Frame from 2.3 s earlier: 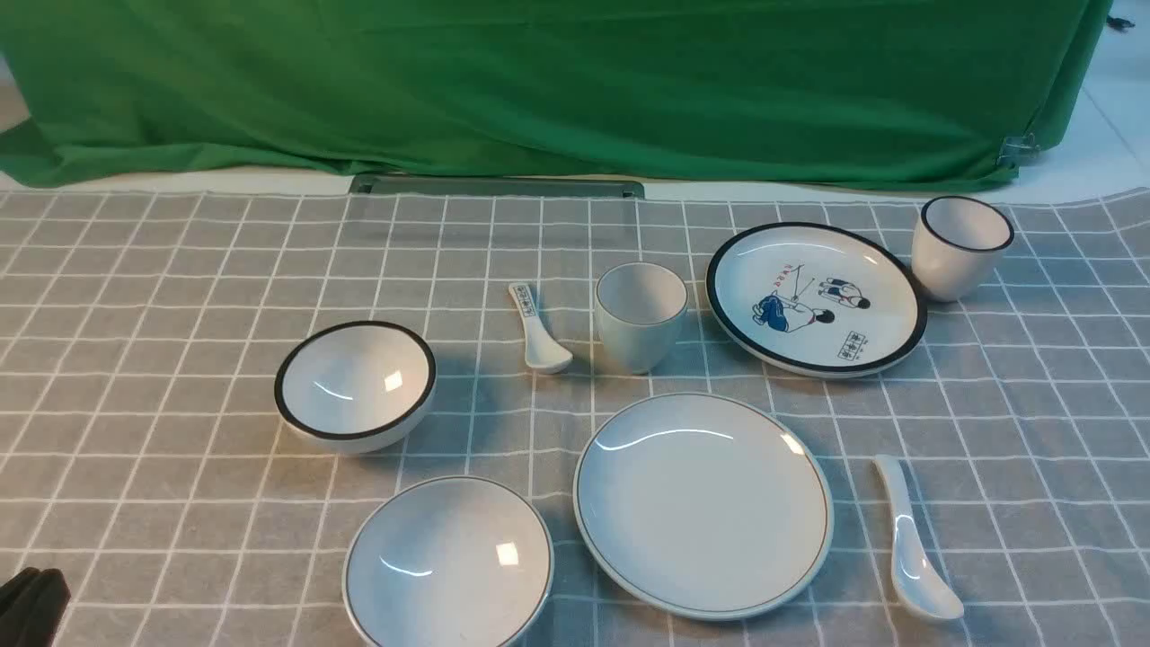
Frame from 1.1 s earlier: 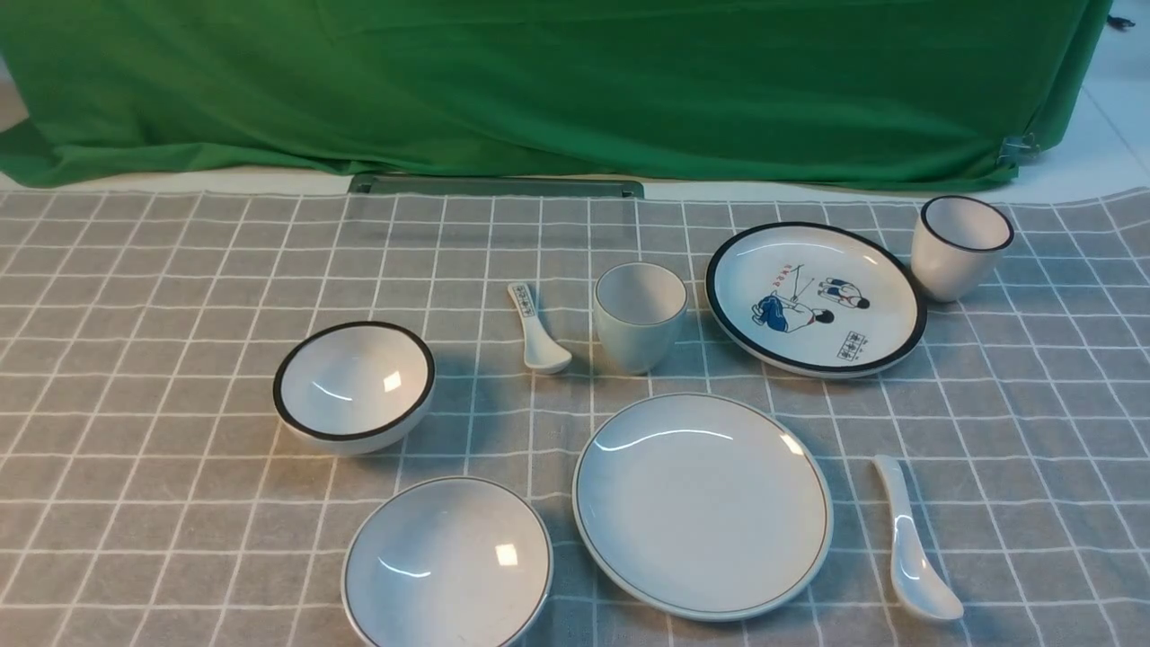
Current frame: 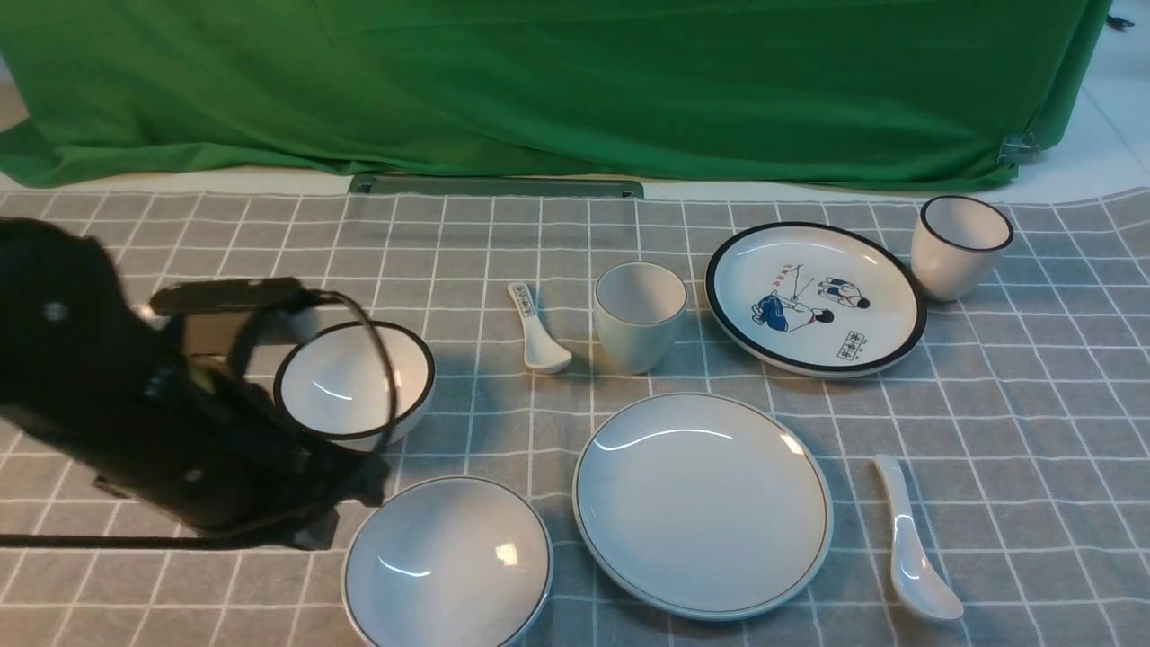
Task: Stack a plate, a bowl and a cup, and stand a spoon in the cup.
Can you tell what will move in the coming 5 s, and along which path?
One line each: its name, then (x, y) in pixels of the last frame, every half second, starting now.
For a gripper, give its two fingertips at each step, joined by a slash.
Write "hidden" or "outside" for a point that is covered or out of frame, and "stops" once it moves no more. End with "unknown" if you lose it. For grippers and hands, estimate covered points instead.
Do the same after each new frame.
white bowl with thin rim: (449, 564) (449, 564) (544, 475) (626, 430) (658, 455) (690, 480) stops
white cup with thin rim: (640, 316) (640, 316) (640, 316) (640, 316) (640, 316) (640, 316) (640, 316) (659, 283) (679, 374) (692, 450) (695, 455)
robot's left gripper: (315, 517)/(315, 517) (344, 505)/(397, 520) (400, 493)/(404, 494) (640, 415)/(644, 416) (633, 437)/(647, 442) (584, 244)/(646, 256) (581, 287)/(633, 291) (601, 239)/(605, 240) (653, 397)/(657, 399) (646, 412)/(657, 416) (607, 280)/(630, 291)
robot's right gripper: outside (1111, 537)/(1115, 536) outside outside outside outside outside outside outside outside outside

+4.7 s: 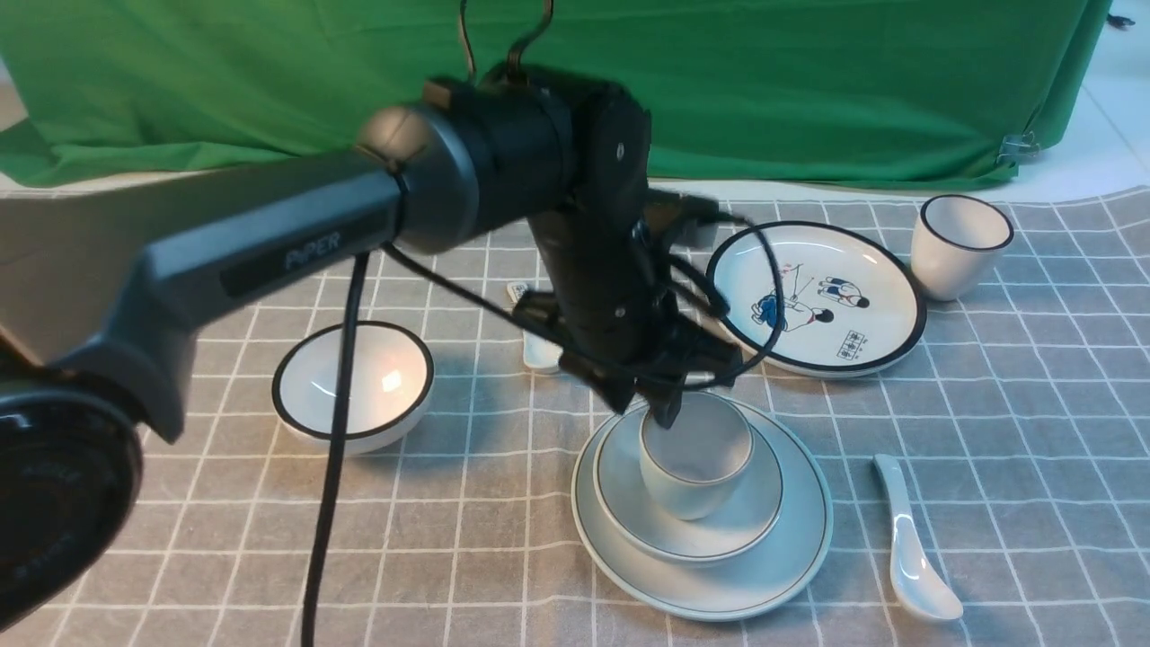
large plain white spoon: (915, 546) (915, 546) (915, 546) (938, 500) (828, 443) (683, 386) (678, 398) (674, 410) stops
robot's left gripper: (635, 393)/(668, 408) (538, 253)/(540, 254) (374, 439)/(376, 440) (342, 446)/(344, 447) (344, 405)/(346, 405) (341, 394)/(343, 395) (340, 390)/(342, 391) (352, 375)/(354, 375) (357, 369)/(358, 369) (252, 420)/(253, 421) (109, 325)/(111, 326)
robot's right gripper: outside (1057, 446)/(1061, 445) (877, 472)/(920, 467) (883, 471)/(906, 467) (758, 207)/(785, 199) (653, 297)/(677, 284) (657, 353)/(692, 333) (847, 344)/(866, 330) outside outside outside

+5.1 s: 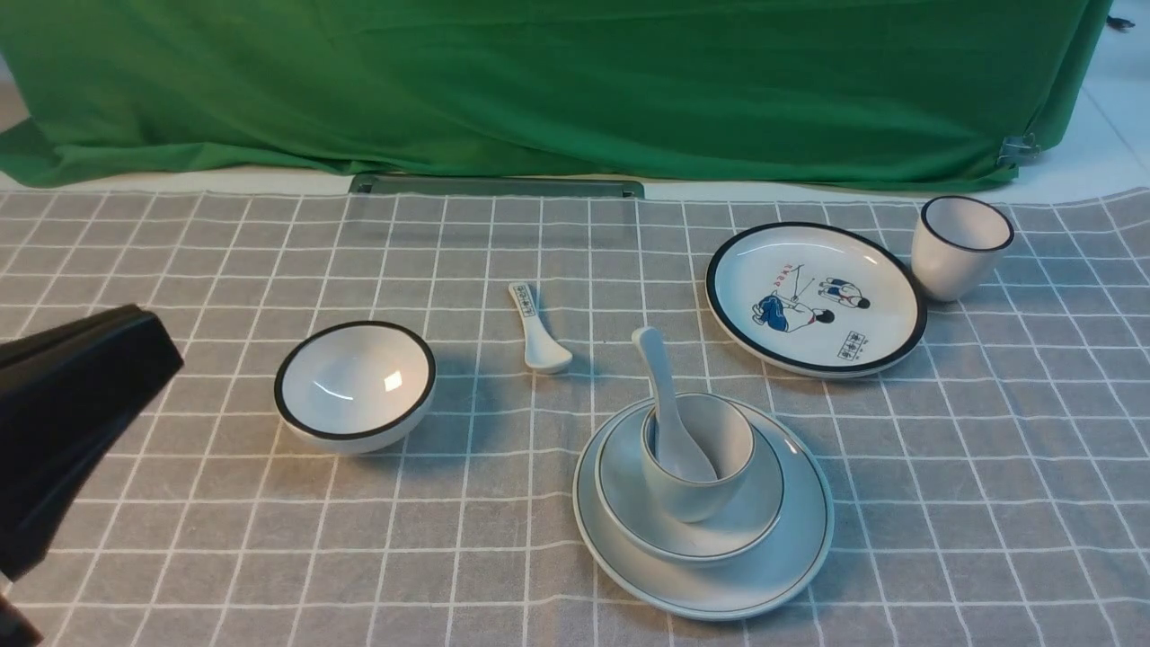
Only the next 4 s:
robot's left gripper: (103, 314)/(105, 316) (109, 410)/(111, 411) outside (16, 591)/(18, 591) stops

